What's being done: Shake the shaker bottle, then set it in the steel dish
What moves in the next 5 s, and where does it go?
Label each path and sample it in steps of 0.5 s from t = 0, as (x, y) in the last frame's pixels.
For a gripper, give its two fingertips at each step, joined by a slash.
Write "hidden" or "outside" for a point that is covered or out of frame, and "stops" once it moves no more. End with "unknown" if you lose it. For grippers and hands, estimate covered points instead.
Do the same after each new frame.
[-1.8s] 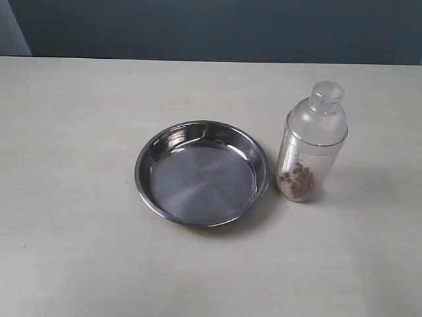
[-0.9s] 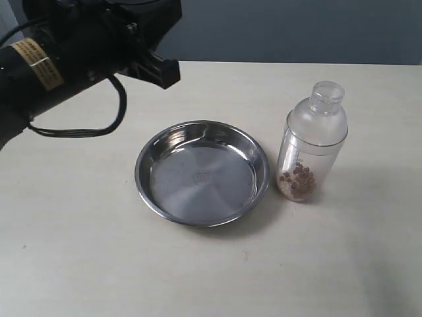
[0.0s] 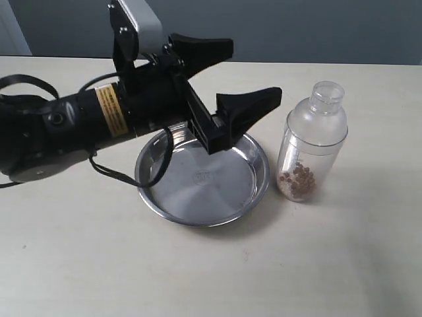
clear shaker bottle: (312, 143) (312, 143) (312, 143) (312, 143) (313, 143) (314, 142) (314, 141) (310, 135) (308, 133) (298, 125) (283, 111)
robot's left gripper: (239, 40)/(287, 81) (275, 72)/(317, 107) (339, 54)/(386, 95) (339, 80)/(382, 117) (331, 96)/(372, 129) (325, 110)/(364, 143) (319, 122)/(358, 155) (318, 126)/(351, 153) (317, 127)/(351, 153) (316, 129)/(350, 151) (317, 112)/(353, 141)

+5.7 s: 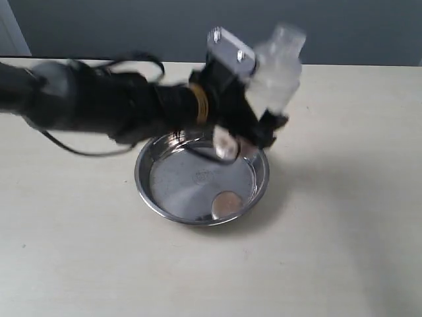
clear shaker bottle: (262, 92) (243, 63) (223, 57) (205, 50) (193, 58) (199, 59) (214, 43) (197, 27) (203, 46) (202, 67) (197, 101)
robot's left gripper: (261, 82)/(302, 112) (222, 15)/(272, 30) (220, 39)/(267, 65) (184, 19)/(237, 34) (189, 44)/(239, 62) (199, 39)/(250, 66) (186, 90)/(232, 107) (181, 54)/(232, 69) (181, 29)/(235, 39) (194, 88)/(241, 104) (200, 74)/(248, 89)

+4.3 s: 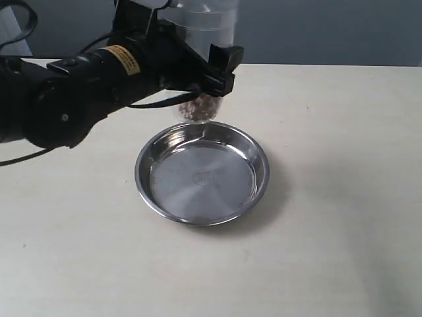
clear shaker bottle: (204, 44) (200, 103) (192, 99) (189, 50) (198, 92) (190, 95) (184, 64) (180, 80) (159, 86) (174, 95) (188, 94)
robot's left gripper: (191, 43)/(242, 58) (195, 101)/(240, 115) (199, 56)/(249, 73) (183, 52)/(233, 68) (192, 84)/(238, 105) (187, 52)/(236, 69) (174, 102)/(219, 117) (179, 28)/(231, 43) (191, 71)/(238, 94) (195, 98)/(239, 120) (208, 99)/(250, 126)

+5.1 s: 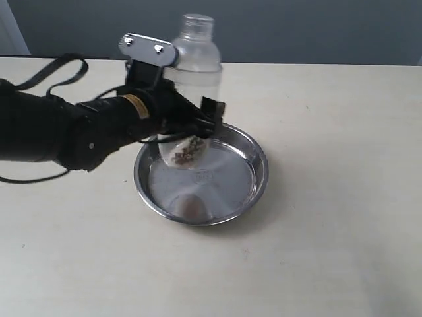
clear shaker bottle: (191, 93) (192, 106) (203, 94) (203, 32) (192, 90) (190, 35) (191, 33) (189, 78) (189, 116) (199, 133) (202, 134)
robot's left gripper: (187, 93)/(233, 105) (188, 98)/(232, 113) (197, 84)/(243, 102) (196, 47)/(247, 64) (186, 63)/(235, 78) outside/(243, 4) (181, 13)/(236, 28) (177, 79)/(223, 93) (181, 104)/(223, 117) (193, 121)/(232, 138) (196, 122)/(235, 139)

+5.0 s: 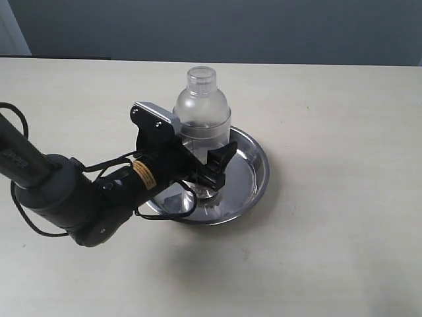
robot's left gripper: (196, 122)/(235, 139) (193, 117)/(240, 137) (183, 107)/(233, 128) (177, 79)/(231, 102) (156, 14)/(211, 37) (139, 15)/(140, 16) (49, 1)/(50, 1) outside outside outside outside

